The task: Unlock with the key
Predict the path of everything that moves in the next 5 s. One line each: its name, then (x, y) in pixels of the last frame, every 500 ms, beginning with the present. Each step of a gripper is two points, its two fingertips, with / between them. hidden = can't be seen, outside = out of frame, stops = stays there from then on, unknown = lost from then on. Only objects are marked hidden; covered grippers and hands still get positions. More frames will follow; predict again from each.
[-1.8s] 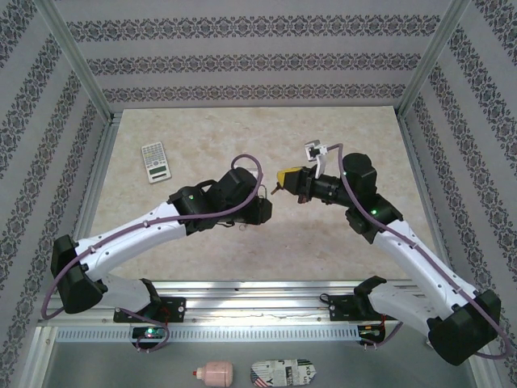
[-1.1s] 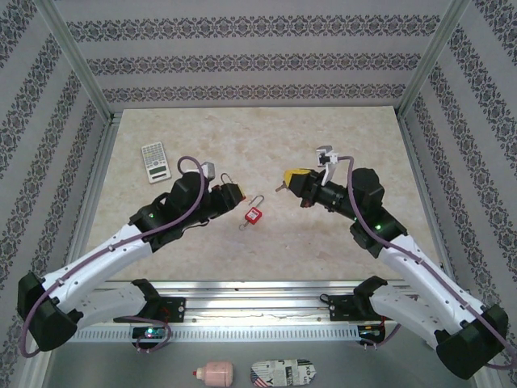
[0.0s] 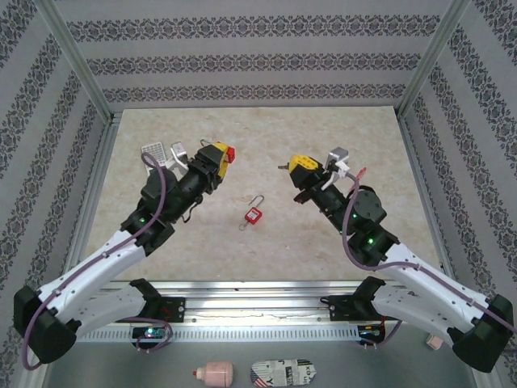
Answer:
red padlock: (220, 150) (231, 202) (228, 234) (225, 238) stops
small silver key on a ring: (284, 167) (284, 182) (285, 193) (287, 193) (282, 182) (279, 176) (279, 177) (281, 177) (281, 178) (275, 186) (273, 197)
robot's left gripper: (227, 156)/(227, 148) (244, 197)/(252, 195) (220, 243)/(229, 244) (217, 211)/(243, 209) (251, 196)/(259, 185) (268, 177)/(266, 171) (272, 175)/(269, 171) (276, 173)/(275, 171) (275, 174)/(275, 174) (275, 181)/(275, 181) (270, 190)/(270, 190)
robot's right gripper: (292, 157)/(292, 157) (290, 168)/(290, 168) (289, 184)/(289, 183) (294, 183)/(295, 183) (292, 170)/(292, 170) (286, 163)/(287, 163) (287, 165)/(288, 165) (287, 167)/(287, 167) (288, 170)/(289, 170) (284, 180)/(287, 180) (274, 192)/(277, 192)

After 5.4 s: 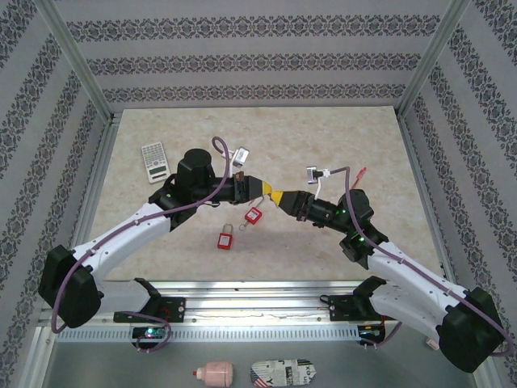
red padlock: (225, 238) (225, 238) (225, 238) (225, 238) (227, 236) (229, 229) (230, 210) (230, 191) stops
small silver key on a ring: (271, 196) (271, 196) (276, 200) (281, 203) (282, 206) (275, 207) (263, 203) (250, 200) (243, 202) stops
robot's left gripper: (270, 190)/(270, 190) (265, 189)/(269, 187) (203, 214)/(224, 211) (212, 239)/(233, 241) (220, 242)/(234, 242) (228, 224)/(234, 221) (233, 193)/(233, 186) (232, 188)/(231, 181) (232, 196)/(231, 188) stops
robot's right gripper: (272, 195)/(273, 195) (273, 194)/(273, 194) (289, 200)/(289, 200) (289, 204)/(289, 204) (288, 206)/(288, 206) (280, 212)/(280, 212) (259, 212)/(260, 212) (254, 203)/(254, 202) (243, 204)/(244, 204) (244, 205)/(245, 205) (249, 203)/(249, 203)

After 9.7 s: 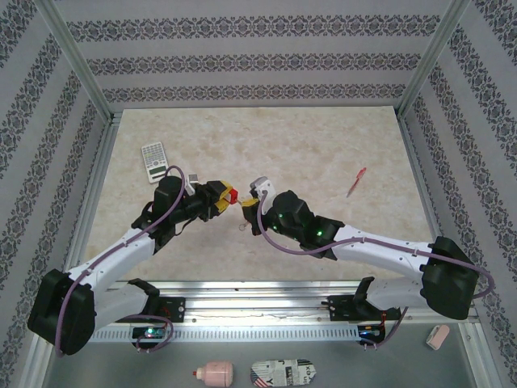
robot's left gripper: (230, 197)/(231, 189) (233, 199)/(234, 191) (233, 199)/(234, 192) (237, 202)/(239, 195) (240, 192)/(241, 185) (241, 193)/(243, 185) (239, 195)/(242, 187) (231, 190)/(234, 183) (232, 195)/(235, 187) stops

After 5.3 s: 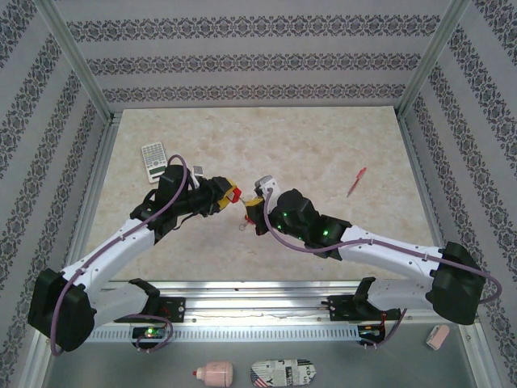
red padlock: (232, 192) (232, 190) (232, 190) (233, 193) (234, 194) (235, 189) (234, 191) (237, 190) (239, 190) (240, 187) (240, 181)
robot's left gripper: (232, 195)/(234, 188) (232, 194)/(234, 186) (232, 194)/(235, 187) (233, 197)/(236, 190) (234, 198)/(238, 191) (235, 193)/(238, 186) (234, 196)/(238, 189) (237, 196)/(240, 188) (241, 194)/(244, 186) (238, 197)/(242, 190) (240, 189)/(244, 182)

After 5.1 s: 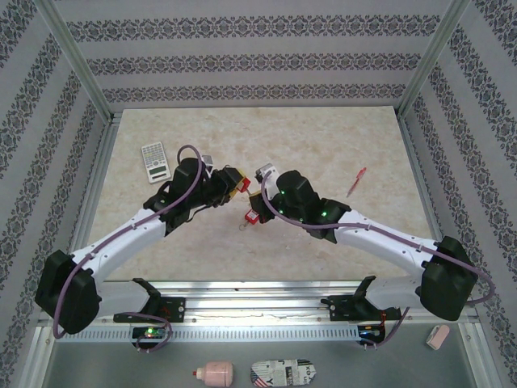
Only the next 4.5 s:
red padlock: (240, 180) (246, 181) (225, 206) (208, 227) (208, 236) stops
small silver key on a ring: (249, 192) (246, 196) (244, 200) (242, 228) (250, 232) (253, 234) (251, 237) (248, 240) stops
robot's left gripper: (241, 185)/(245, 179) (247, 186)/(250, 180) (224, 209)/(230, 204) (201, 236)/(210, 235) (198, 231)/(223, 226) (227, 209)/(237, 202) (243, 216)/(249, 215) (249, 225)/(254, 226) (250, 229)/(252, 229) (249, 226)/(249, 226)
robot's right gripper: (248, 199)/(249, 198) (245, 198)/(245, 198) (246, 202)/(246, 202) (245, 230)/(245, 229) (251, 228)/(251, 228) (253, 232)/(253, 232) (249, 236)/(249, 235) (246, 237)/(247, 237) (247, 239)/(247, 239) (246, 239)/(248, 235)

